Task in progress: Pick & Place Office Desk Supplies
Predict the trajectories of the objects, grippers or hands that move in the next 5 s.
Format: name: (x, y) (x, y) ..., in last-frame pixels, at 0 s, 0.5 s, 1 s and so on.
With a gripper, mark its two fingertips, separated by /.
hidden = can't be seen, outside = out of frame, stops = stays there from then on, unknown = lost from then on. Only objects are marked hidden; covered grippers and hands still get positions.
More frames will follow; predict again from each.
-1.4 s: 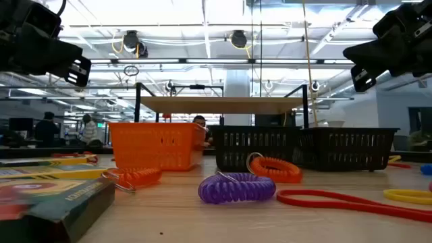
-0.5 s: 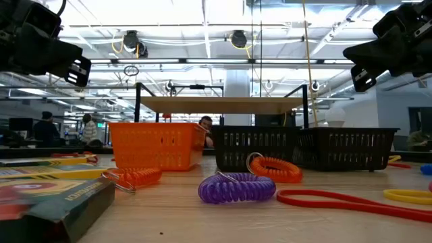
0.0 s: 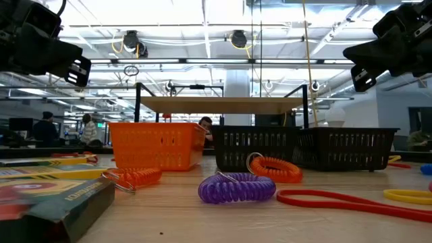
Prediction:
robot's left gripper: (79, 52)/(77, 50) (79, 52)/(77, 50) (79, 52)/(77, 50) (79, 52)/(77, 50) (83, 48)/(80, 46) (84, 27)/(81, 25) (88, 30)/(86, 28) (114, 74)/(113, 73) (114, 89)/(114, 88) stops
robot's right gripper: (347, 60)/(347, 60) (347, 60)/(347, 60) (347, 61)/(347, 61) (347, 58)/(347, 58) (346, 53)/(346, 53) (345, 44)/(345, 44) (345, 47)/(345, 47) (345, 49)/(345, 49) (343, 61)/(343, 61) (344, 68)/(344, 68) (344, 69)/(344, 69)

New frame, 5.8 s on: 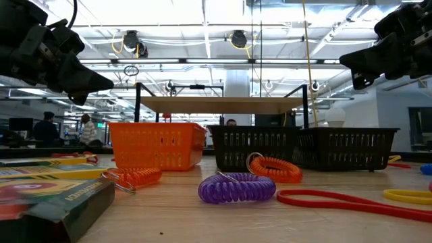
robot's left gripper: (113, 86)/(112, 85) (104, 101)/(104, 100) (90, 115)/(89, 114) (85, 122)/(84, 121) (83, 133)/(76, 128) (91, 139)/(80, 138) (90, 151)/(79, 151) (86, 151)/(81, 151) (82, 151)/(82, 151) (85, 151)/(85, 151) (84, 151)/(79, 151)

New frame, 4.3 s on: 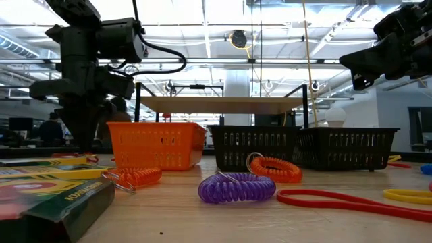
robot's left gripper: (85, 151)/(85, 151) (84, 151)/(82, 151) (89, 151)/(81, 151) (87, 151)/(78, 152) (81, 152)/(72, 152) (86, 151)/(81, 151) (83, 155)/(80, 155) (82, 156)/(81, 156) (87, 154)/(87, 154) (106, 133)/(105, 133) (102, 135)/(96, 133)

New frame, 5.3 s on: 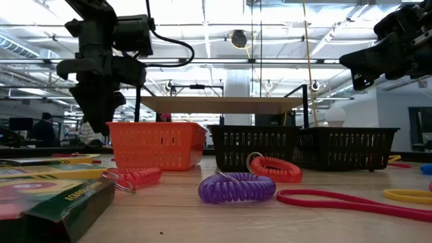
yellow crayon box: (47, 161) (47, 161) (45, 162) (36, 163) (26, 161) (22, 161) (35, 148) (97, 111) (149, 62) (173, 45) (172, 65)
red rubber band: (75, 159) (75, 159) (74, 159) (67, 159) (53, 157) (47, 158) (53, 163) stops
robot's left gripper: (102, 136)/(94, 132) (97, 140)/(88, 136) (86, 161)/(75, 160) (73, 160)/(64, 156) (40, 151)/(39, 150) (31, 149)/(31, 148) (52, 127)/(52, 127) (87, 73)/(87, 73) (140, 33)/(140, 33) (163, 22)/(163, 22) (166, 38)/(166, 38)
robot's right gripper: (345, 69)/(344, 69) (345, 69)/(344, 69) (345, 72)/(344, 73) (344, 78)/(344, 78) stops

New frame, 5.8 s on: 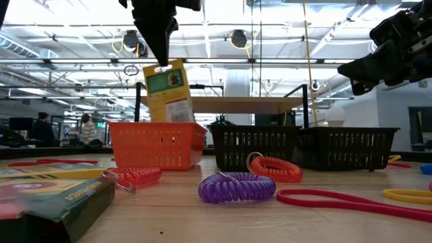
yellow crayon box: (169, 97) (171, 112) (173, 126) (175, 141) stops
robot's left gripper: (162, 68)/(162, 68) (162, 80)/(161, 80) (162, 81)/(160, 79) (125, 73)/(120, 72) (130, 34)/(124, 36) (99, 61)/(88, 48) outside outside outside outside outside

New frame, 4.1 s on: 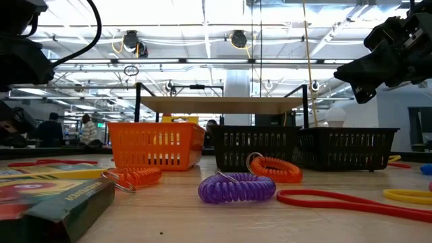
yellow crayon box: hidden hidden hidden hidden hidden hidden hidden hidden hidden (108, 29) (165, 71)
robot's left gripper: outside outside outside outside outside outside outside outside outside (113, 1)/(113, 1) (157, 45)/(157, 45)

